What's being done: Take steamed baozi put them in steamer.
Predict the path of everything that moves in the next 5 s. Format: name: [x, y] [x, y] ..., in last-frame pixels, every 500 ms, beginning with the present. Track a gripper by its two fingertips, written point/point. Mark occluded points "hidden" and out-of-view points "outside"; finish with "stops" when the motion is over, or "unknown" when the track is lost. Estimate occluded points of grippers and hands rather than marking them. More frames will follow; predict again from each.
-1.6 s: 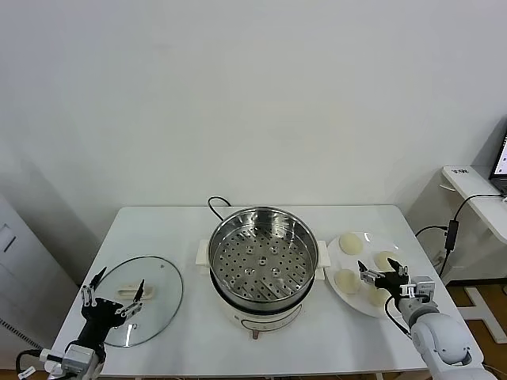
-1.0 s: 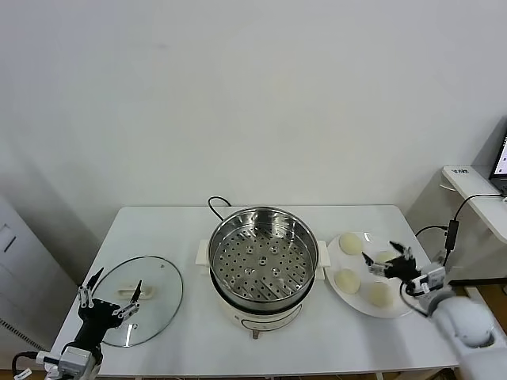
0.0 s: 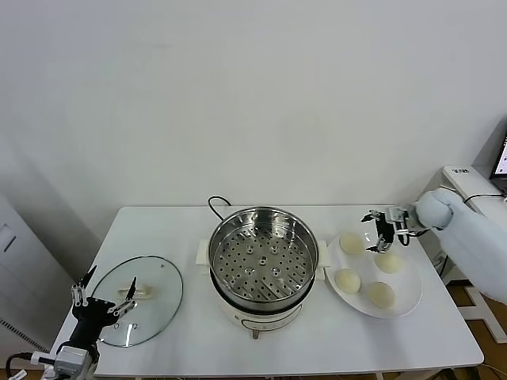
white round baozi: [351, 243] [351, 243] [351, 243] [346, 229] [299, 196] [267, 228] [263, 236] [260, 241] stops
robot's left gripper: [106, 249]/[145, 260] [103, 250]/[142, 262] [103, 250]/[142, 261] [100, 249]/[139, 260] [93, 248]/[134, 258] [89, 247]/[130, 258] [87, 249]/[128, 259] [87, 248]/[128, 258] [88, 244]/[130, 254] stops
robot's right gripper: [363, 217]/[367, 242] [355, 223]/[359, 248] [356, 229]/[359, 243] [341, 203]/[345, 213] [282, 194]/[293, 204] [263, 223]/[277, 227] [256, 231]/[277, 235] [253, 218]/[281, 227] [316, 193]/[332, 217] [350, 237]/[364, 263] [347, 257]/[359, 283]

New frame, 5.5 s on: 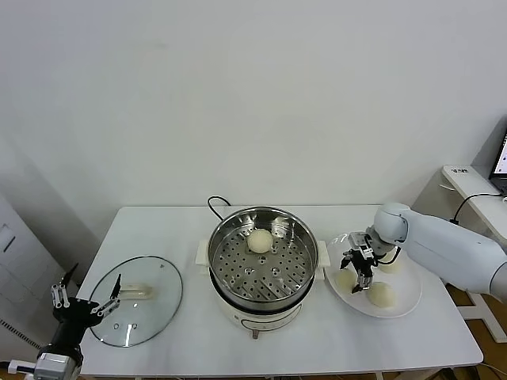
white round baozi: [347, 280] [352, 270] [336, 215] [267, 237] [242, 258] [234, 264] stops
white round baozi: [381, 294] [381, 294] [381, 294] [381, 294] [381, 294] [381, 294] [381, 294] [381, 294] [381, 294] [375, 288] [342, 258]
robot's right gripper: [347, 264]/[356, 283] [354, 250]/[358, 261] [327, 200]/[331, 212] [260, 236]/[263, 249] [245, 250]/[246, 268] [248, 233]/[249, 263] [317, 198]/[325, 226] [369, 239]/[383, 267] [379, 266]/[394, 293] [381, 278]/[392, 298] [373, 257]/[380, 270]

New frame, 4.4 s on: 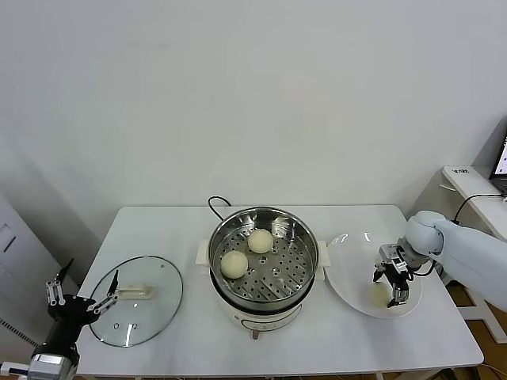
white round baozi: [381, 294] [349, 264] [316, 234] [282, 237] [267, 280] [263, 287] stops
white round baozi: [387, 262] [387, 262] [387, 262] [387, 262] [387, 262] [387, 262] [387, 262] [387, 262] [387, 262] [387, 262] [374, 245]
robot's right gripper: [381, 276]/[393, 299] [378, 269]/[385, 282] [328, 201]/[337, 213] [276, 240]/[292, 247] [263, 279]/[281, 280] [253, 273]/[287, 273] [303, 205]/[326, 228] [378, 212]/[392, 237] [393, 235]/[404, 261] [389, 242]/[398, 265] [391, 245]/[395, 257]

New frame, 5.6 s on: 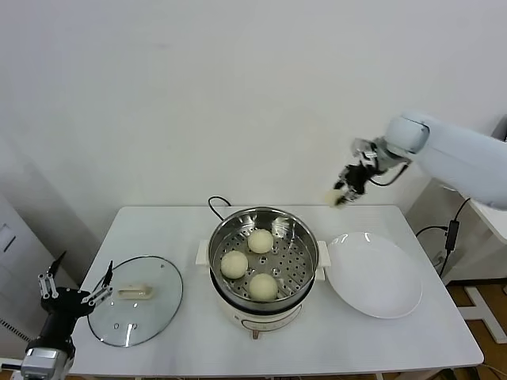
white round baozi: [335, 198] [288, 226] [290, 257] [291, 257] [290, 259] stops
robot's left gripper: [75, 234]/[121, 245] [74, 235]/[120, 244] [76, 237]/[122, 246] [76, 238]/[122, 247] [80, 236]/[125, 245] [83, 235]/[127, 245] [86, 241]/[130, 252] [84, 248]/[123, 262] [115, 269]/[134, 287] [126, 266]/[138, 285] [131, 258]/[140, 277]
robot's right gripper: [332, 185]/[334, 196] [294, 219]/[295, 231] [297, 246]/[298, 258] [295, 237]/[297, 262] [286, 193]/[280, 219] [322, 144]/[299, 156] [373, 191]/[347, 191] [406, 259]/[377, 255] [424, 291]/[391, 285] [424, 305]/[390, 298] [426, 310]/[392, 303]

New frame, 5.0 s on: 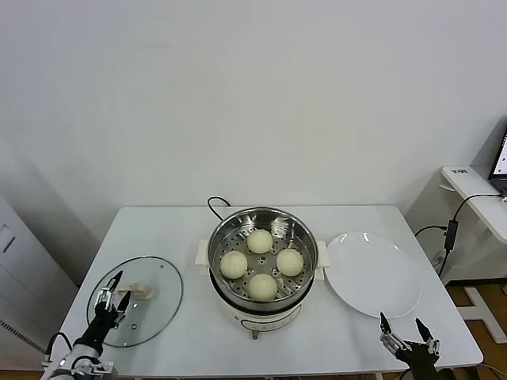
glass lid with cream handle: [135, 301] [135, 301] [132, 293] [136, 279] [152, 254] [201, 251] [257, 254] [269, 252] [264, 252] stops
robot's left gripper: [131, 258]/[140, 277] [136, 251]/[144, 270] [142, 252]/[146, 261] [134, 241]/[134, 242] [143, 205]/[144, 207] [207, 205]/[207, 207] [261, 210]/[262, 212] [280, 213]/[280, 215] [274, 211]/[274, 213] [272, 211]/[273, 216] [267, 211]/[275, 233]
robot's right gripper: [426, 310]/[392, 303] [432, 312]/[397, 305] [435, 313]/[401, 305] [430, 307]/[396, 300] [437, 299]/[402, 295] [446, 308]/[411, 304] [451, 316]/[415, 311] [451, 319]/[415, 314] [450, 319]/[414, 314] [449, 317]/[413, 313] [439, 310]/[405, 307]

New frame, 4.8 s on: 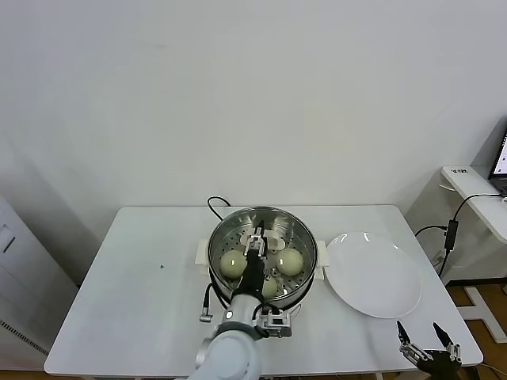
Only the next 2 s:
robot's left gripper: [273, 210]/[276, 225] [243, 208]/[260, 234] [177, 196]/[209, 214] [154, 199]/[192, 209] [144, 215]/[181, 222]
robot's right gripper: [445, 315]/[410, 311] [433, 291]/[399, 289] [422, 261]/[390, 258] [424, 258]/[392, 254] [420, 257]/[388, 254]

